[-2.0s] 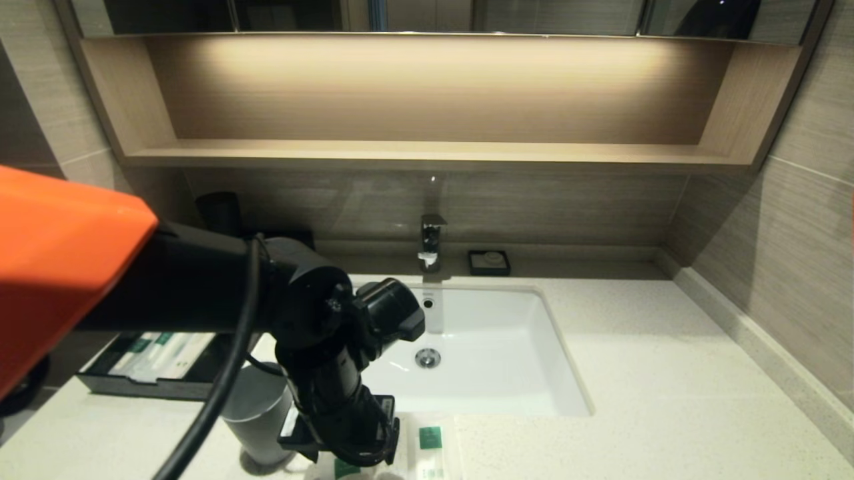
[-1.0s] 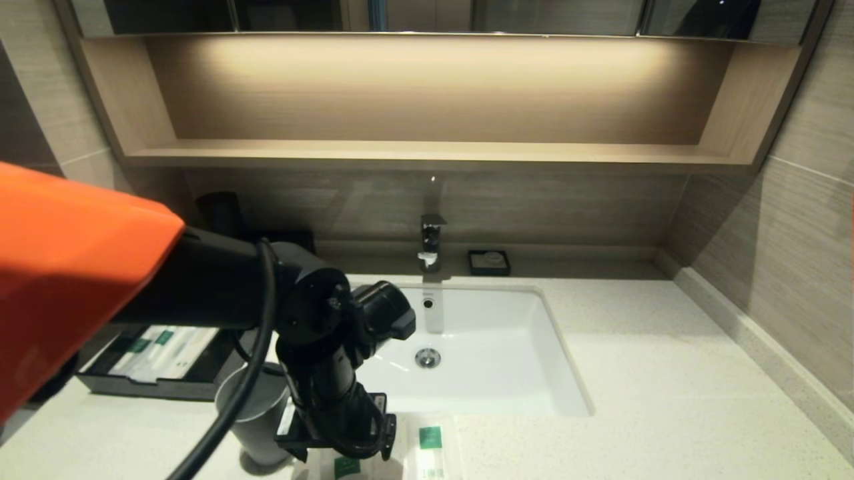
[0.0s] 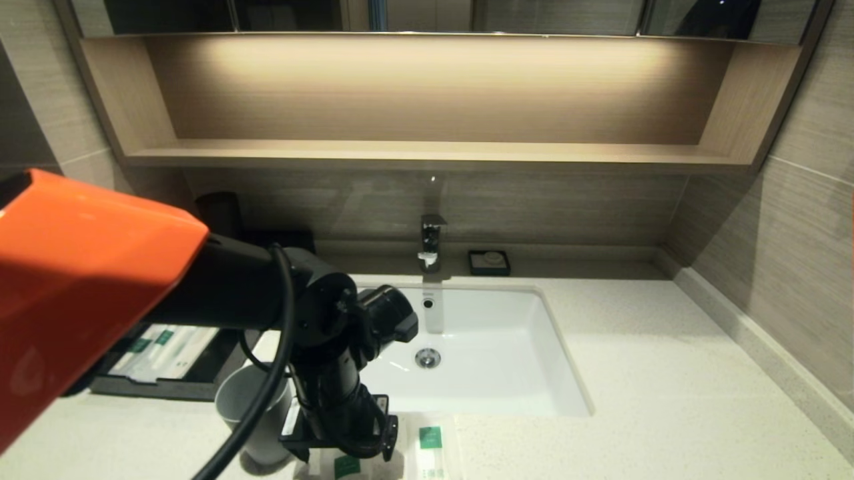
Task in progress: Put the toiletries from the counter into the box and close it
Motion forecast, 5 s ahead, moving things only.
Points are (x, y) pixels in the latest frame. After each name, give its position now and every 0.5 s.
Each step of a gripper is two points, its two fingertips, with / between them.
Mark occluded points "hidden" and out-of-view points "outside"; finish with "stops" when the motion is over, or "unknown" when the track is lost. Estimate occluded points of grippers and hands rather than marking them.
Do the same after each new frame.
small clear sachet with green label: (343, 473) (345, 473) (343, 469) (341, 461) (344, 435) (341, 394) (297, 338) (219, 308) (177, 308) (168, 314) (170, 321)
robot's left gripper: (305, 452)/(386, 455) (321, 453)/(371, 455) (345, 454)/(347, 455) (349, 443)/(352, 443) (345, 414)/(347, 414) (341, 381)/(343, 381) (295, 322)/(297, 322) (213, 297)/(215, 297) (169, 306)/(171, 306) (154, 306)/(156, 306) (166, 309)/(168, 309)

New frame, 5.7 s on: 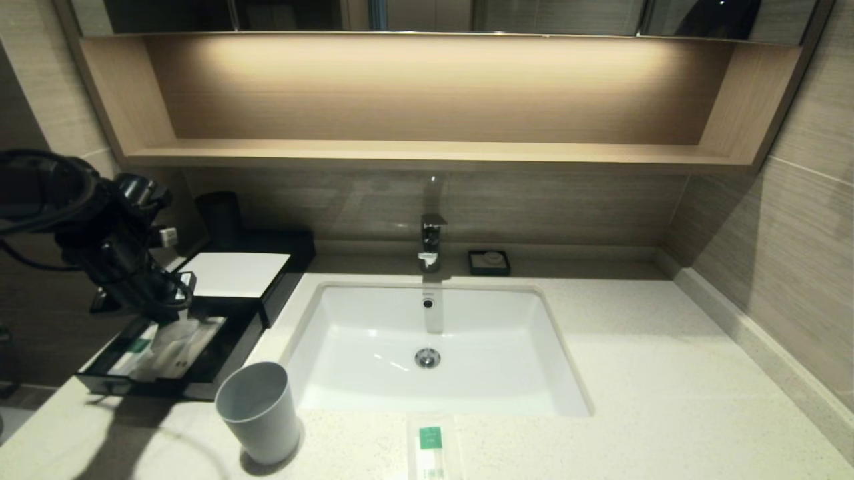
small clear sachet with green label: (173, 331) (180, 336) (187, 341) (182, 346) (177, 350) (172, 350) stops
robot's left gripper: (171, 324)/(173, 324) (178, 331)/(180, 331) (185, 336)/(187, 335) (190, 340)/(191, 340) (181, 339)/(205, 336) (161, 334)/(214, 329) (146, 330)/(212, 322) (165, 320)/(202, 316) (188, 319)/(190, 319) (184, 323)/(186, 322) (178, 333)/(180, 332)

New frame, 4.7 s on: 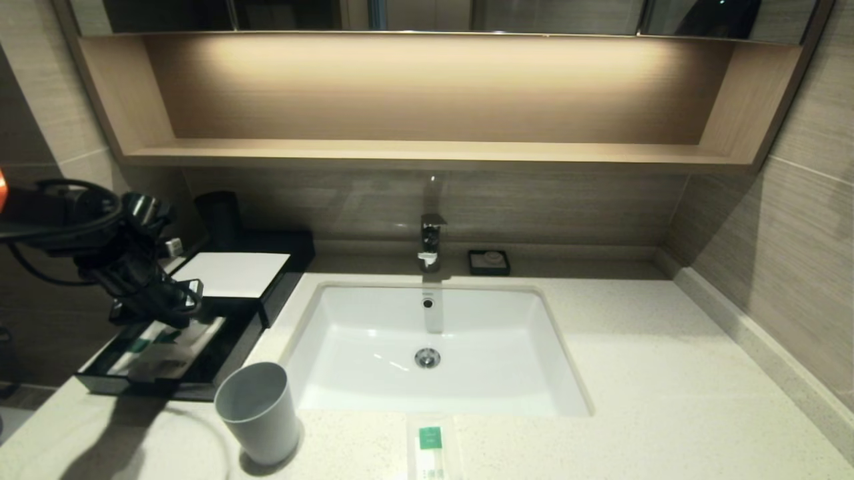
robot's left gripper: (183, 327)/(184, 326) (177, 335)/(178, 335) (175, 341)/(177, 341) (173, 344)/(174, 344) (172, 341)/(174, 341) (163, 314)/(165, 314) (193, 285)/(195, 285) (268, 270)/(270, 270) (337, 281)/(338, 282) (370, 310)/(372, 310) (398, 354)/(400, 354)

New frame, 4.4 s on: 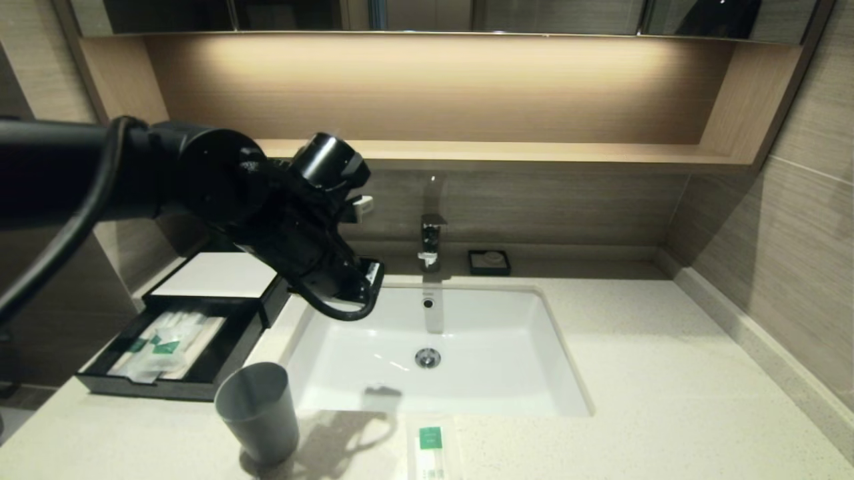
robot's left gripper: (365, 302)/(366, 303) (396, 342)/(398, 342) (408, 381)/(411, 381) (413, 401)/(415, 401) (417, 413)/(419, 414) (419, 423)/(421, 424) (425, 434)/(426, 435) (426, 438)/(428, 439) (428, 438)/(430, 439) (414, 432)/(447, 445) (402, 429)/(459, 453)

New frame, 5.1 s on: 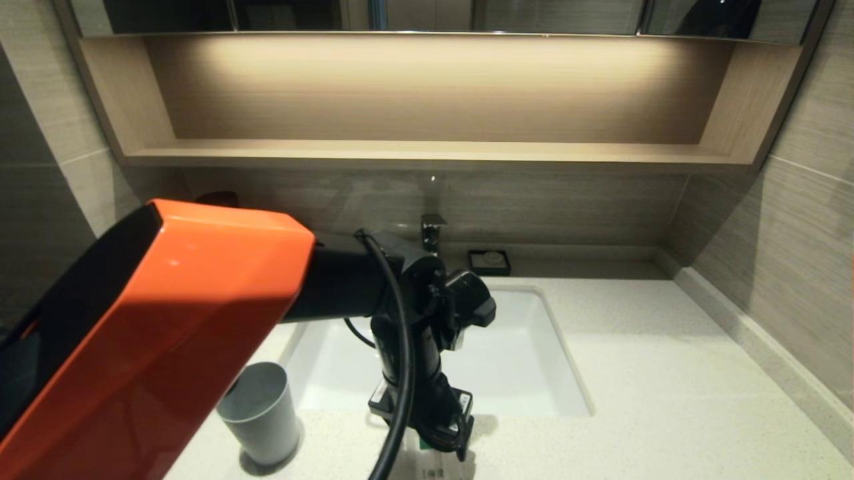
long clear packet with green label: (432, 461) (432, 461) (432, 461) (432, 461) (432, 461) (432, 460) (431, 457) (429, 456) (423, 455) stops
robot's left gripper: (400, 429)/(461, 454) (396, 431)/(463, 459) (396, 431)/(466, 460) (394, 430)/(463, 459) (393, 431)/(463, 459) (387, 425)/(455, 455) (383, 420)/(450, 451) (384, 418)/(451, 449) (399, 423)/(434, 439) (415, 429)/(417, 430) (415, 422)/(417, 423)

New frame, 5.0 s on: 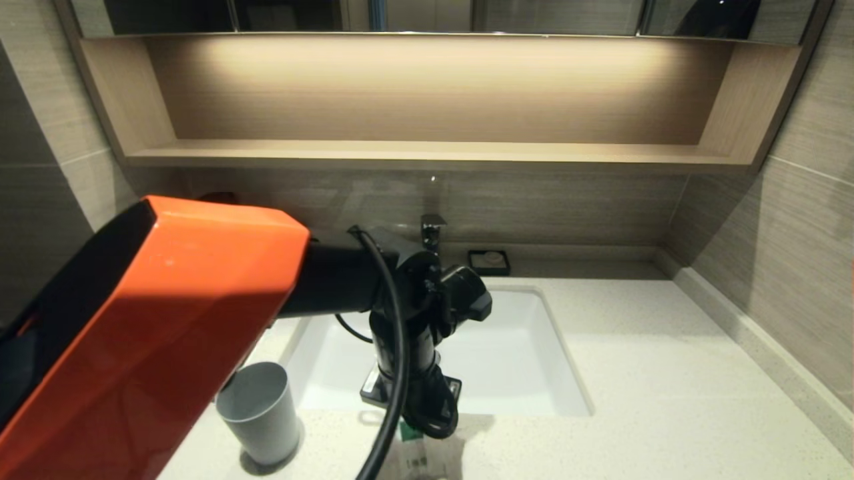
robot's left gripper: (415, 422)/(417, 423) (408, 427)/(410, 427) (408, 433)/(410, 434) (401, 432)/(418, 437) (387, 426)/(440, 444) (382, 423)/(449, 447) (380, 422)/(450, 449) stops

